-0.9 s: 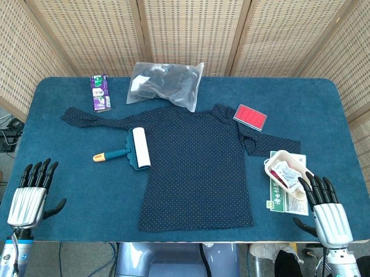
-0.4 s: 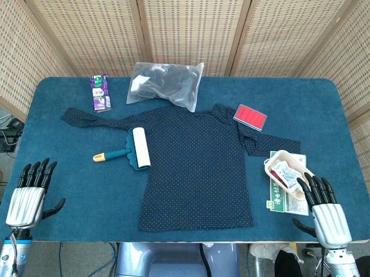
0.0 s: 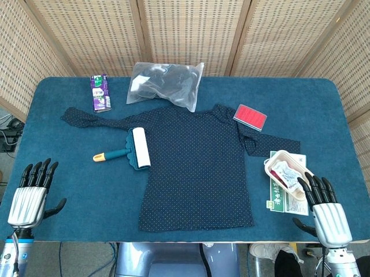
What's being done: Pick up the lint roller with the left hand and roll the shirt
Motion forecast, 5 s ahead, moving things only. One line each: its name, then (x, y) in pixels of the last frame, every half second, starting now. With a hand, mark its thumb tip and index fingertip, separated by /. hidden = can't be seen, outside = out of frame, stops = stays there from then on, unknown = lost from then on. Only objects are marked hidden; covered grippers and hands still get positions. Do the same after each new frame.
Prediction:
teal lint roller: (131, 150) (131, 150) (131, 150) (131, 150) (131, 150) (131, 150) (133, 150) (133, 147) (140, 147) (151, 149) (169, 150)
left robot hand: (65, 199)/(58, 162) (71, 189)/(62, 154) (88, 170)/(88, 144) (100, 160)/(99, 144) (106, 160)/(106, 145) (111, 160)/(110, 148) (114, 160)/(112, 148) (112, 153)/(114, 140) (119, 153)/(123, 141) (131, 154)/(137, 143) (153, 156)/(157, 146)
right robot hand: (293, 218)/(298, 178) (295, 217)/(301, 177) (294, 216)/(300, 176) (297, 215)/(303, 175) (297, 215)/(303, 174) (297, 215)/(303, 174) (298, 215)/(305, 174) (299, 214)/(307, 173) (301, 212)/(310, 172) (303, 211)/(313, 170) (304, 211)/(313, 170)

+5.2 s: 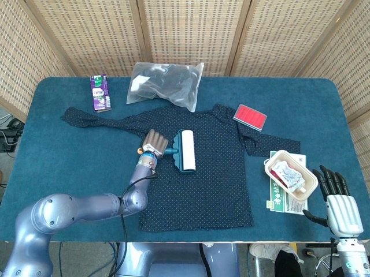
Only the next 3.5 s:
teal lint roller: (177, 151) (166, 151) (148, 150) (162, 151) (176, 153) (159, 153) (138, 151) (137, 151)
left robot hand: (162, 157)/(165, 147) (151, 156)/(156, 146) (132, 155)/(137, 144) (146, 157)/(151, 146) (160, 159)/(165, 148) (143, 159)/(148, 147) (119, 156)/(124, 142) (112, 159)/(118, 133)
right robot hand: (304, 211)/(313, 170) (302, 212)/(311, 171) (299, 213)/(307, 172) (299, 213)/(308, 172) (300, 213)/(309, 172) (298, 214)/(306, 173) (296, 215)/(303, 174) (296, 216)/(302, 175)

